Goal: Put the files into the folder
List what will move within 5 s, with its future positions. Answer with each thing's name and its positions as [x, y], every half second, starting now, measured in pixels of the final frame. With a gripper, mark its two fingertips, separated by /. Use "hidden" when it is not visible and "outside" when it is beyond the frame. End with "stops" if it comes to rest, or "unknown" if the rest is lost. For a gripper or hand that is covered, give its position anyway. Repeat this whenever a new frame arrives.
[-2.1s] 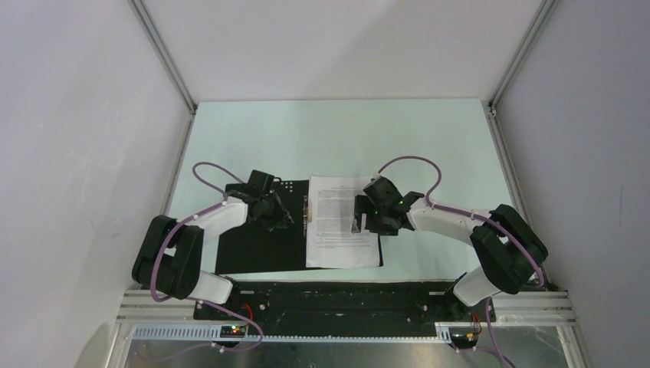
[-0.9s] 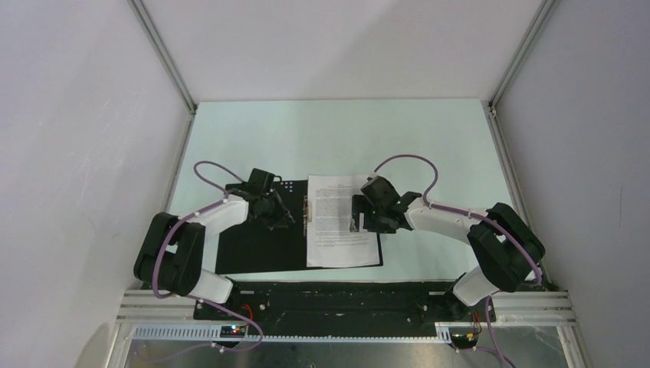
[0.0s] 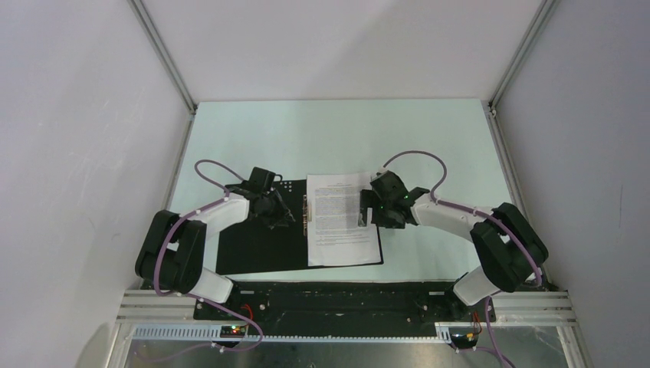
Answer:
robot's left gripper: [287, 223]/[293, 219] [287, 223]/[293, 218] [288, 222]/[294, 218] [288, 222]/[294, 218] [288, 222]/[294, 217] [288, 221]/[294, 217] [288, 221]/[294, 217] [288, 221]/[294, 217] [289, 221]/[294, 217] [283, 215]/[290, 210] [267, 233]/[273, 226]
robot's right gripper: [360, 223]/[385, 225] [349, 179]/[365, 180] [338, 168]/[346, 167] [330, 170]/[338, 169] [328, 173]/[336, 171] [329, 175]/[337, 173] [327, 176]/[335, 175] [328, 176]/[336, 175] [327, 171]/[344, 169] [317, 190]/[330, 188] [311, 206]/[321, 204]

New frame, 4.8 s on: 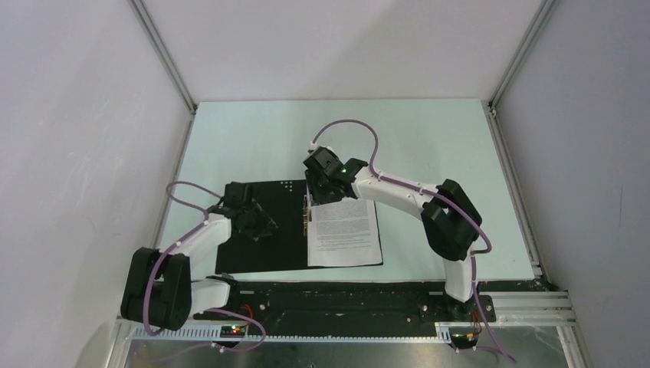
robot's left gripper: [269, 231]/[275, 226] [266, 233]/[272, 226] [266, 232]/[272, 226] [266, 233]/[271, 226] [266, 233]/[271, 226] [266, 232]/[271, 226] [266, 232]/[271, 225] [267, 229]/[274, 221] [278, 214]/[286, 208] [289, 210]/[297, 205] [297, 219]/[299, 218]
robot's right gripper: [313, 203]/[324, 201] [310, 213]/[319, 211] [309, 212]/[316, 210] [310, 212]/[313, 212] [309, 213]/[312, 212] [308, 214]/[312, 213] [311, 222]/[314, 222] [311, 222]/[314, 222] [312, 222]/[313, 222] stops

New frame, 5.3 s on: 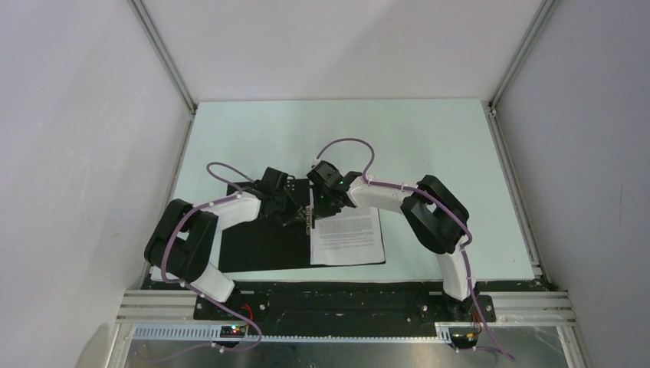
beige folder with black interior: [302, 224] [314, 222] [320, 222] stops
white printed paper sheets: [345, 221] [357, 213] [362, 208] [362, 208] [362, 208] [362, 208] [362, 208] [362, 209] [362, 210] [363, 212] [366, 213]
robot's left gripper: [305, 218]/[305, 218] [320, 218]/[320, 218] [321, 222]/[321, 222] [307, 215]/[309, 214] [281, 234]/[284, 230] stops
robot's right gripper: [318, 217]/[318, 217] [330, 208]/[330, 208] [336, 204]/[336, 204] [335, 200]/[338, 200] [320, 205]/[324, 203] [321, 212]/[324, 210] [322, 215]/[325, 213] [321, 217]/[324, 215] [322, 219]/[324, 217] [328, 222]/[329, 221] [331, 225]/[331, 225]

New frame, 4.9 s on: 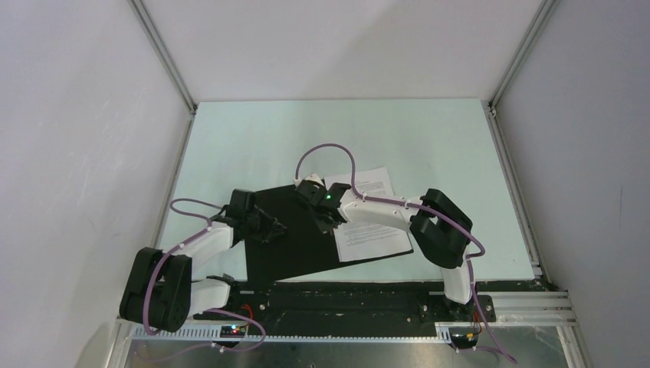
robot's left gripper: [281, 231]/[283, 227] [281, 231]/[283, 227] [281, 231]/[283, 227] [281, 231]/[283, 227] [281, 231]/[283, 227] [281, 231]/[283, 227] [281, 231]/[283, 227] [270, 230]/[278, 220] [265, 225]/[275, 213] stops

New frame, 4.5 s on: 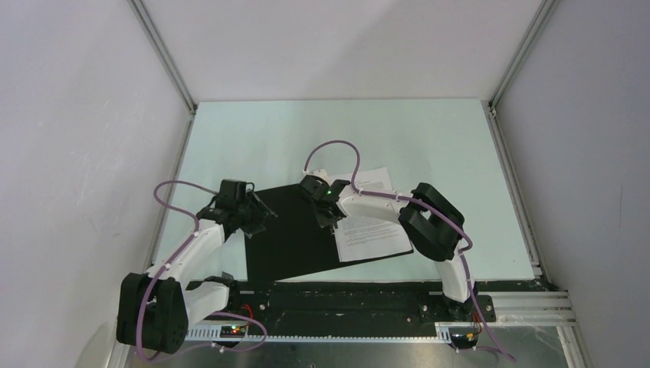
beige folder with black interior: [324, 223] [322, 222] [329, 218] [336, 213] [340, 211] [336, 211] [331, 212] [342, 211] [354, 212] [359, 213] [361, 213]
white printed paper sheets: [366, 213] [364, 213] [372, 208] [381, 204] [385, 202] [379, 206] [366, 214] [363, 215] [363, 215] [363, 215] hidden
robot's left gripper: [264, 226]/[274, 215] [263, 227]/[274, 214] [259, 218]/[280, 202] [259, 220]/[281, 205] [263, 221]/[284, 207] [269, 207]/[288, 194] [269, 191]/[287, 179] [290, 184]/[309, 175] [321, 173]/[344, 167] [345, 177]/[369, 171] [353, 172]/[376, 168]
robot's right gripper: [327, 221]/[331, 219] [328, 218]/[328, 218] [338, 213]/[338, 213] [345, 203]/[345, 203] [350, 201]/[350, 201] [346, 203]/[346, 203] [320, 215]/[326, 215] [321, 206]/[336, 208] [369, 180]/[390, 188] [398, 176]/[422, 187] [403, 177]/[428, 189]

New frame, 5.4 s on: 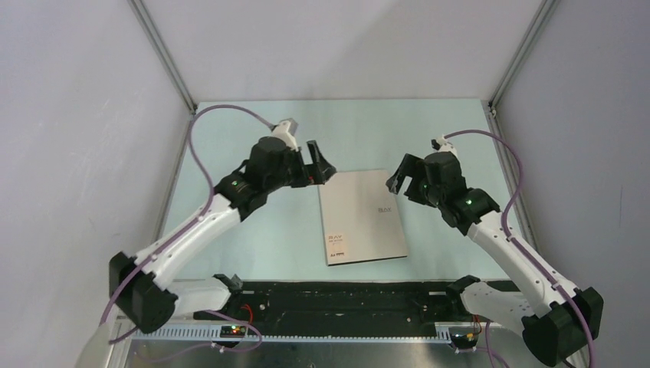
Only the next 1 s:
robot's left gripper: [309, 172]/[334, 169] [274, 181]/[303, 177] [274, 182]/[303, 178]

